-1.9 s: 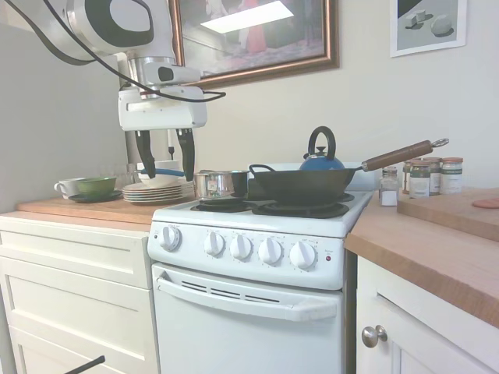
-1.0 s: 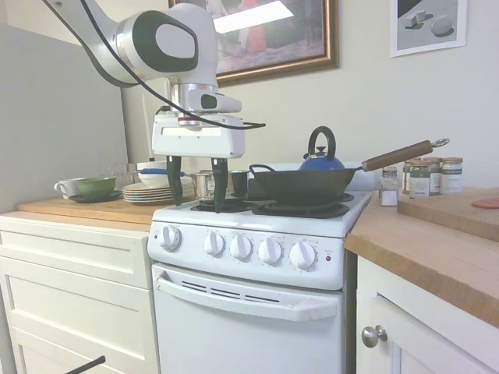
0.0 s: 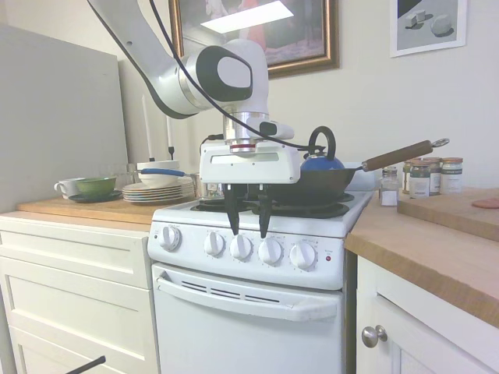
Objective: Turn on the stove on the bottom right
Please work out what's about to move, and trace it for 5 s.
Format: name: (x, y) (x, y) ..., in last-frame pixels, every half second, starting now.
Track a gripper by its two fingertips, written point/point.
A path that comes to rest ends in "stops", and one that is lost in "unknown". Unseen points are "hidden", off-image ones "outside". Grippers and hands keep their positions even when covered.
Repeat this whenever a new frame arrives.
gripper: (260, 232)/(238, 230) (267, 236)/(260, 235) (282, 240)/(282, 240) (301, 247)/(301, 247) (300, 249)/(300, 249) (299, 250)/(299, 250) (302, 240)/(302, 240) (307, 240)/(307, 240) (304, 245)/(304, 245) (303, 244)/(303, 244) (298, 244)/(298, 244)

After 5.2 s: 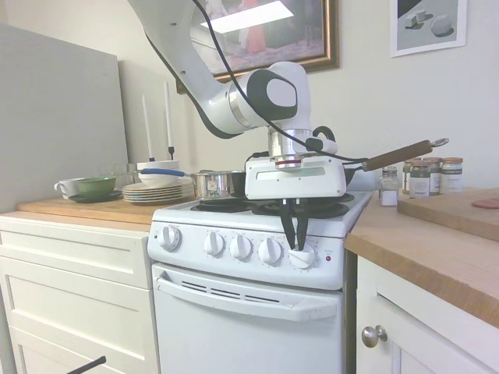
gripper: (296, 245)/(296, 245) (295, 246)/(295, 246) (291, 247)/(291, 247) (290, 254)/(290, 254) (293, 258)/(293, 258) (292, 264)/(292, 264) (292, 265)/(292, 265) (285, 260)/(285, 260) (265, 240)/(265, 240) (253, 231)/(249, 230) (247, 226)/(230, 223)

